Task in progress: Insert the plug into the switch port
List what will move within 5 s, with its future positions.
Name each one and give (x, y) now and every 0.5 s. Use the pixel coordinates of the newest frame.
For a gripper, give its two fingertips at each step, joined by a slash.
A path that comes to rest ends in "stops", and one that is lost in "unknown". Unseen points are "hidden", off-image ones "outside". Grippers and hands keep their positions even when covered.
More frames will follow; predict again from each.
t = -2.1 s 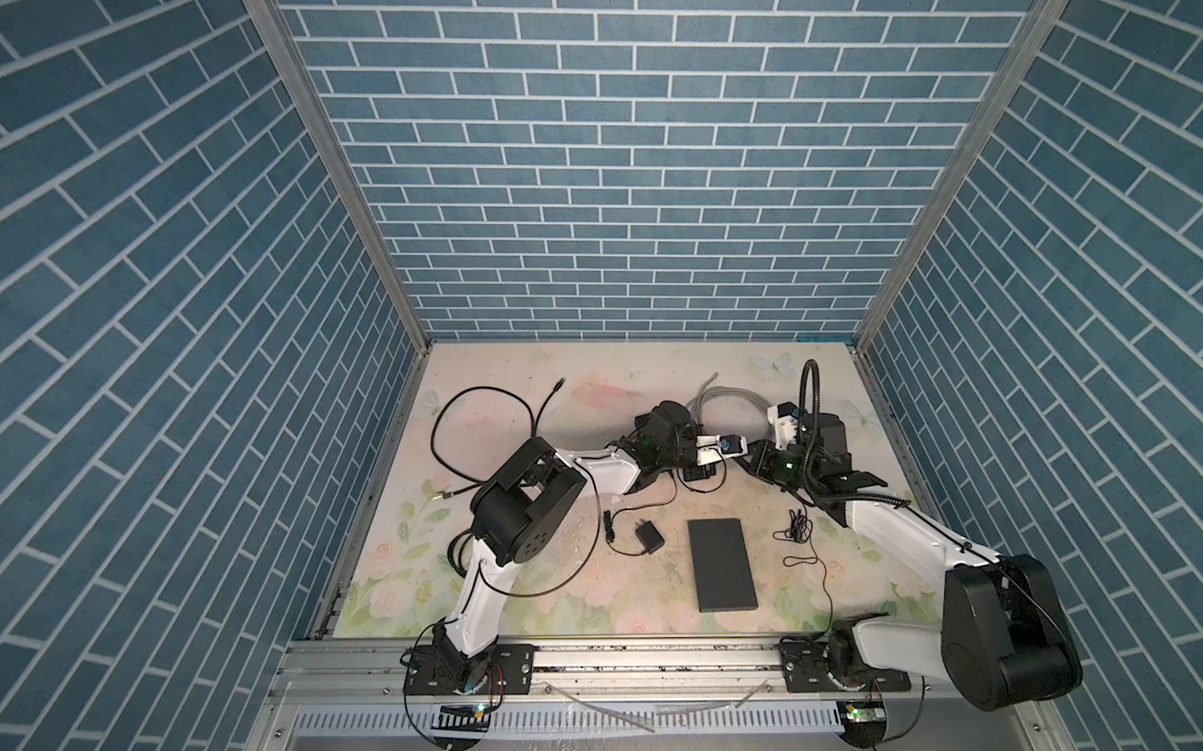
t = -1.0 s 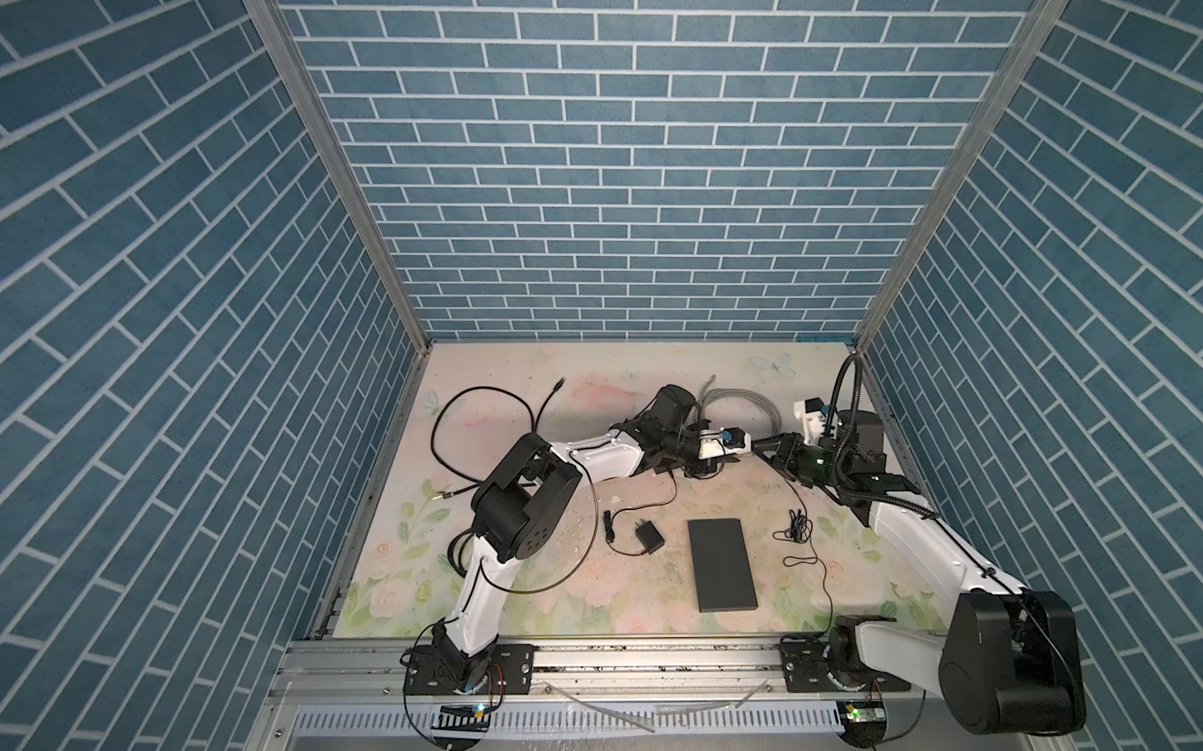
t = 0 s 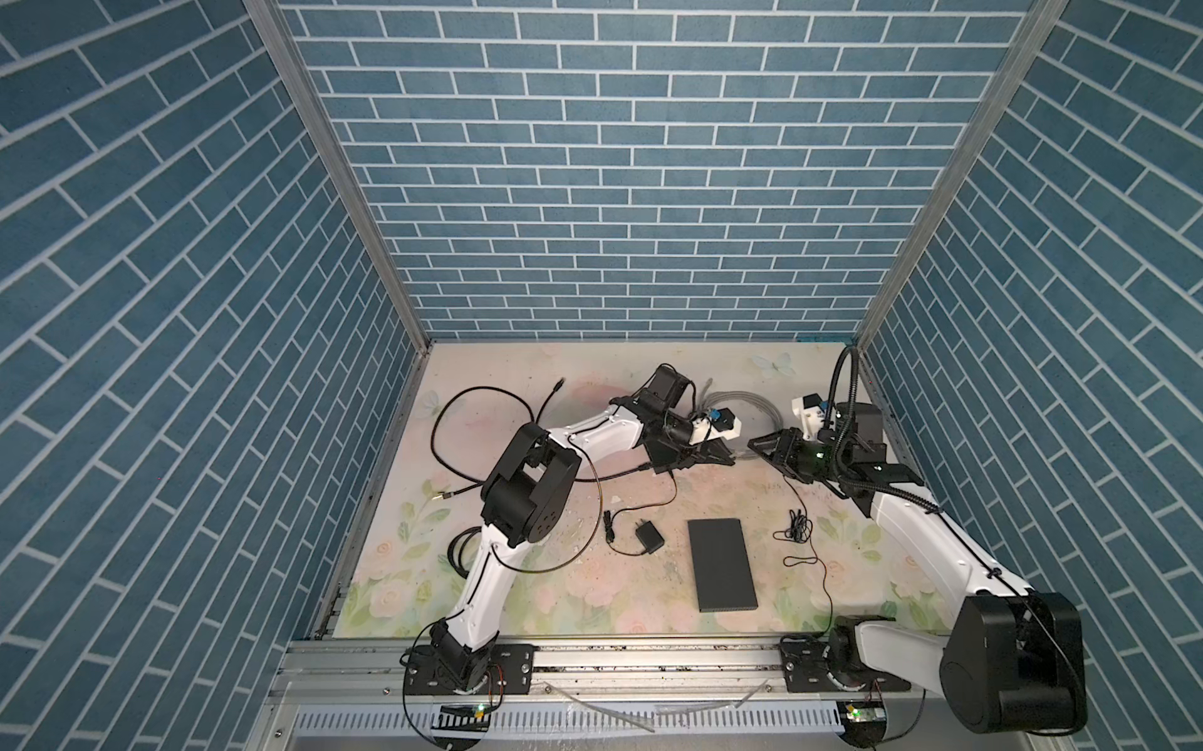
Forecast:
gray coiled ethernet cable: (741, 421) (741, 421) (741, 421) (740, 421) (737, 420) (733, 418) (726, 415) (704, 400) (681, 385) (649, 376) (624, 378)
robot's left gripper: (734, 461)/(733, 462) (731, 463)/(731, 465) (731, 463)/(731, 465) (731, 462)/(730, 464) (721, 456)/(721, 468) (724, 436)/(725, 450) (726, 441)/(727, 443) (706, 403)/(706, 405) (665, 399)/(665, 400) (634, 416)/(634, 417) (616, 430)/(616, 432)
robot's right gripper: (750, 443)/(755, 448) (757, 435)/(766, 442) (739, 442)/(747, 447) (736, 449)/(739, 451) (738, 449)/(740, 450) (737, 442)/(739, 443) (737, 437)/(741, 439) (736, 438)/(747, 443) (704, 457)/(725, 462) (664, 441)/(695, 438) (649, 451)/(682, 444)

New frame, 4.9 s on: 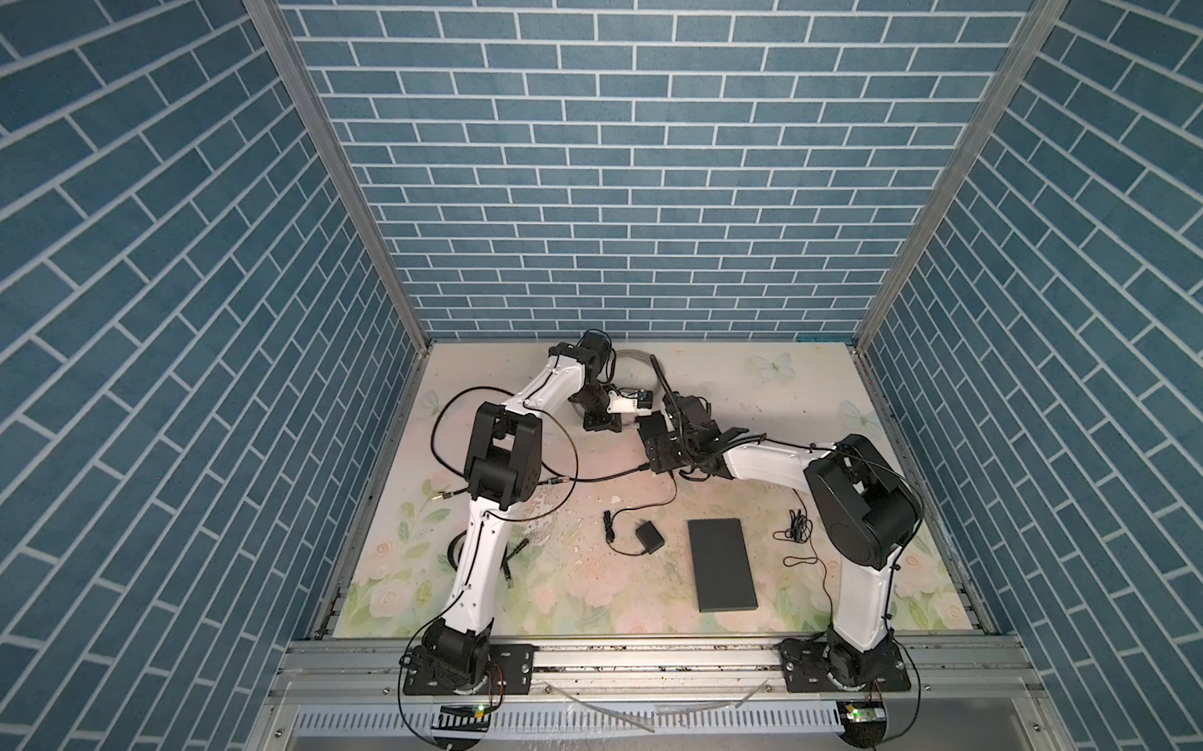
robot's left gripper: (618, 428)/(618, 430) (618, 436)/(618, 437) (634, 443)/(634, 444) (639, 442)/(639, 443) (641, 438)/(641, 440) (643, 439)/(642, 440) (639, 427)/(640, 440) (645, 432)/(647, 444) stops
robot's right gripper: (649, 451)/(682, 443) (656, 450)/(686, 445) (670, 421)/(687, 423) (654, 431)/(663, 434) stops

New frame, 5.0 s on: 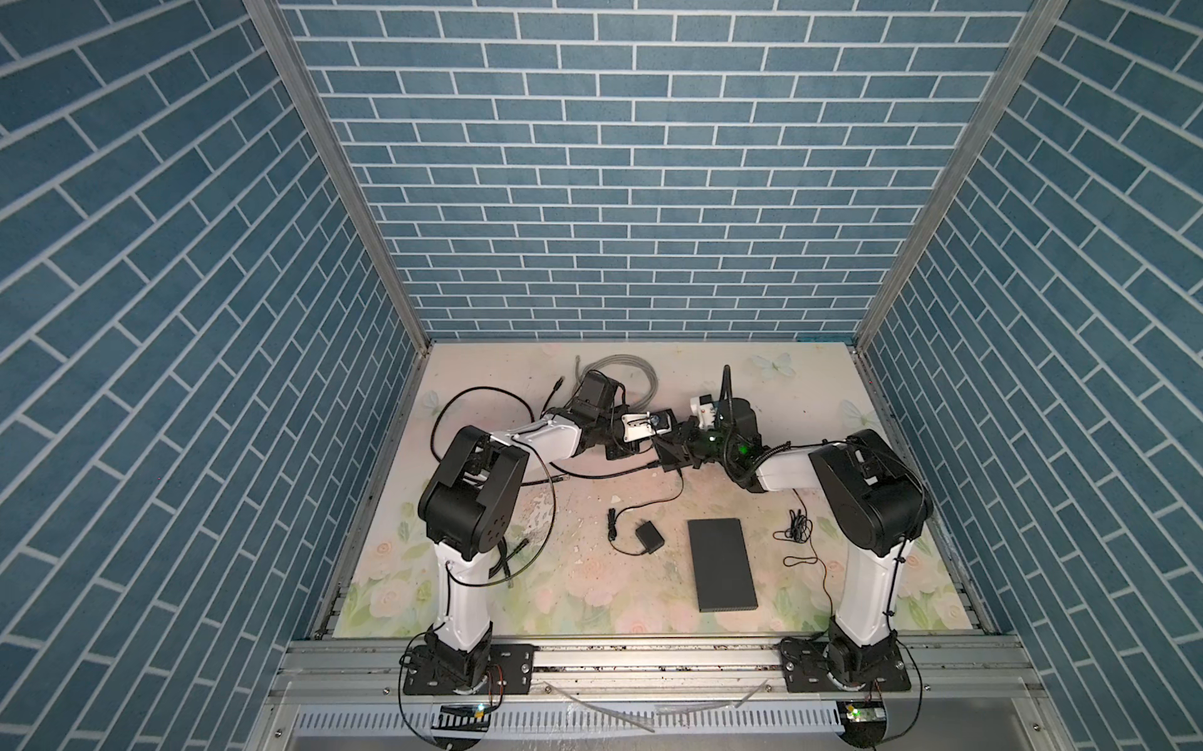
robot's left gripper: (646, 435)/(647, 437) (636, 449)/(636, 451) (639, 450)/(640, 453) (642, 456)/(642, 458) (637, 462)/(637, 464) (641, 447)/(641, 449) stops
robot's right gripper: (654, 434)/(655, 435) (675, 442)/(682, 450) (683, 435)/(697, 443) (679, 432)/(693, 439) (679, 438)/(691, 444) (672, 433)/(682, 439) (657, 438)/(666, 442) (649, 444)/(656, 447) (644, 426)/(648, 431) (646, 435)/(652, 442) (648, 441)/(650, 443)

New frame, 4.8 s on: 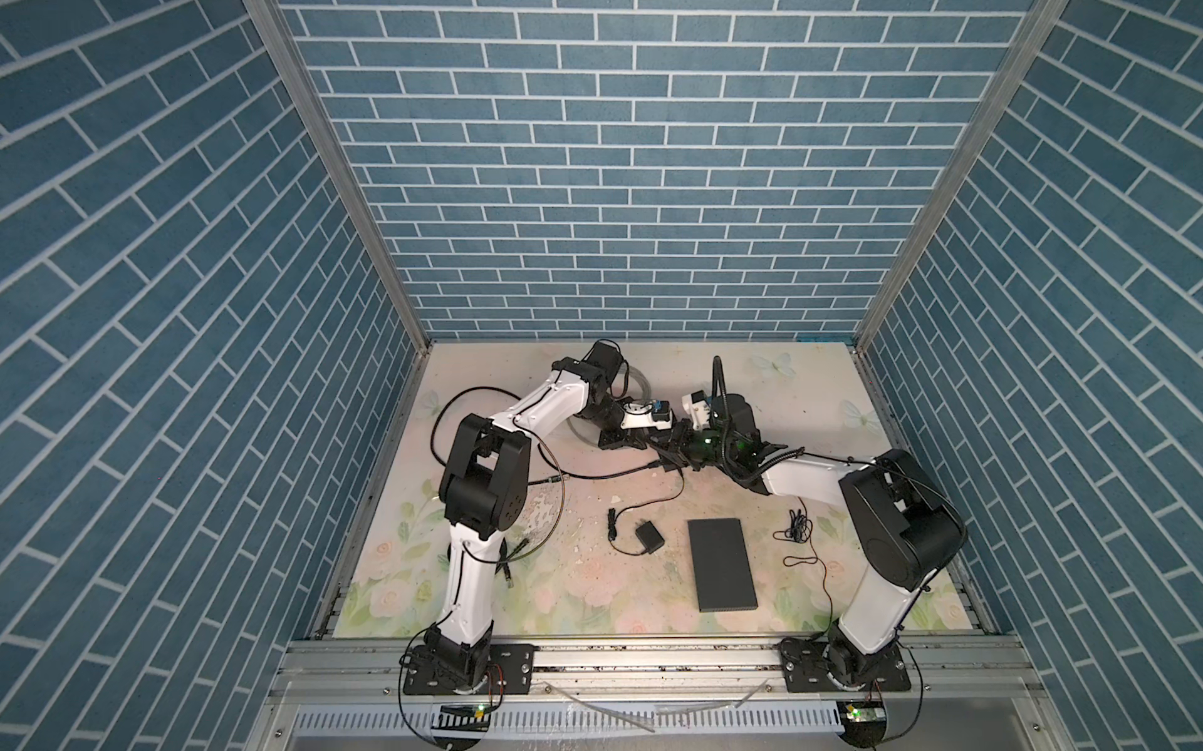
robot's right gripper: (646, 439)/(650, 443) (649, 446)/(651, 448) (656, 451)/(659, 450) (657, 451)/(659, 449) (656, 451)/(658, 449) (657, 449)/(660, 446) (689, 431)/(700, 432) (672, 437)/(679, 446) (668, 437)/(673, 447) (678, 436)/(688, 434) (668, 456)/(676, 450)

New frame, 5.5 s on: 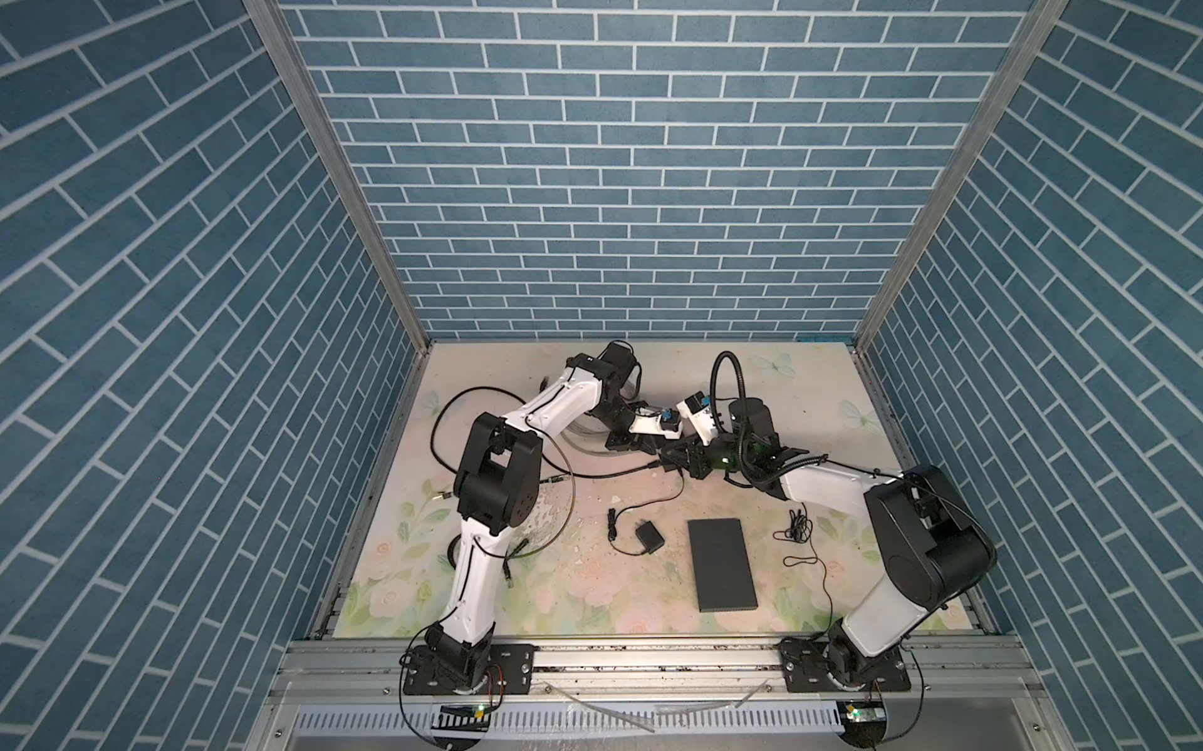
robot's left gripper: (654, 452)/(654, 453) (649, 445)/(647, 458) (661, 425)/(660, 442) (656, 429)/(656, 437) (656, 434)/(656, 435) (658, 448)/(657, 450) (657, 453)/(657, 455) (657, 455)/(657, 456) (657, 454)/(657, 455) (654, 447)/(653, 458) (653, 427)/(655, 443)
robot's right gripper: (663, 451)/(665, 449) (669, 449)/(671, 449) (668, 433)/(669, 436) (668, 430)/(669, 433) (668, 429)/(670, 433) (688, 433)/(696, 430) (668, 457)/(673, 452) (665, 455)/(669, 451) (664, 448)/(668, 444) (667, 447)/(668, 446) (668, 438)/(670, 439)

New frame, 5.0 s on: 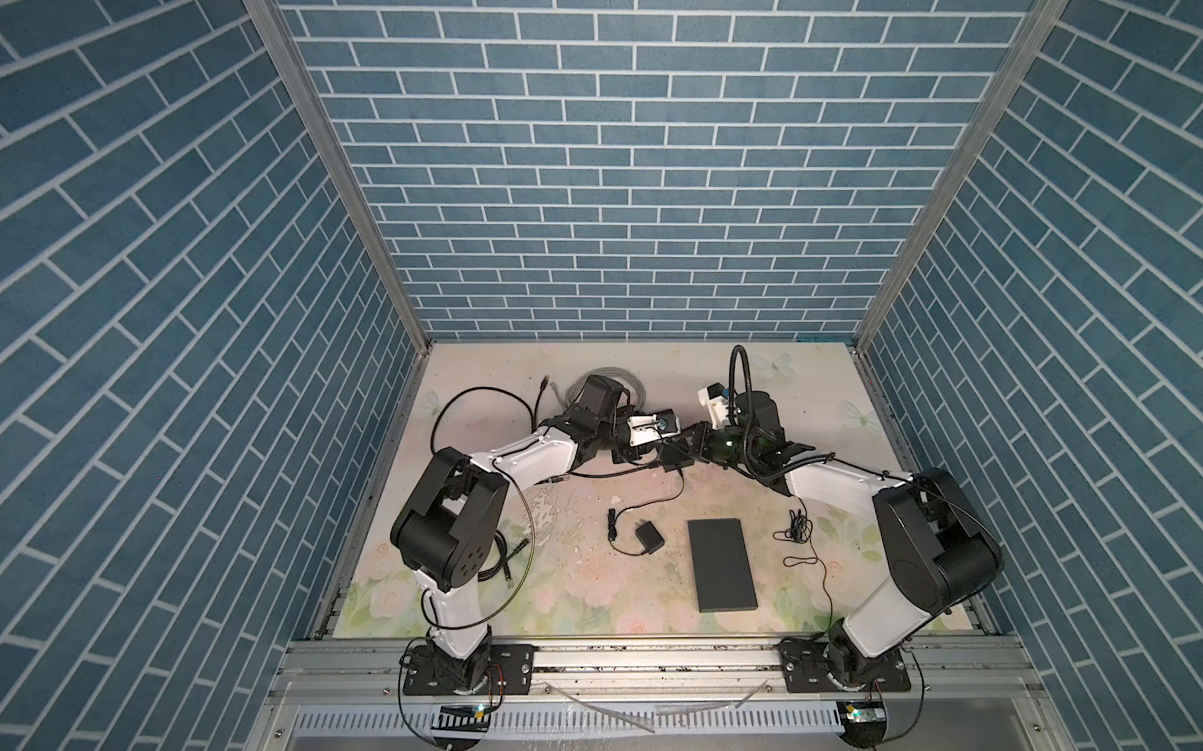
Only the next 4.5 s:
robot's left gripper: (655, 427)/(657, 443) (659, 422)/(662, 435) (661, 431)/(662, 433) (653, 443)/(653, 445) (638, 460)/(638, 462) (640, 447)/(641, 448) (638, 449)/(638, 450) (646, 446)/(647, 448) stops
robot's right gripper: (668, 438)/(670, 439) (667, 431)/(668, 433) (666, 429)/(667, 431) (693, 429)/(698, 435) (701, 431)/(711, 437) (696, 430)/(706, 436) (691, 428)/(702, 433) (686, 428)/(696, 433) (681, 428)/(690, 433) (679, 427)/(686, 433)

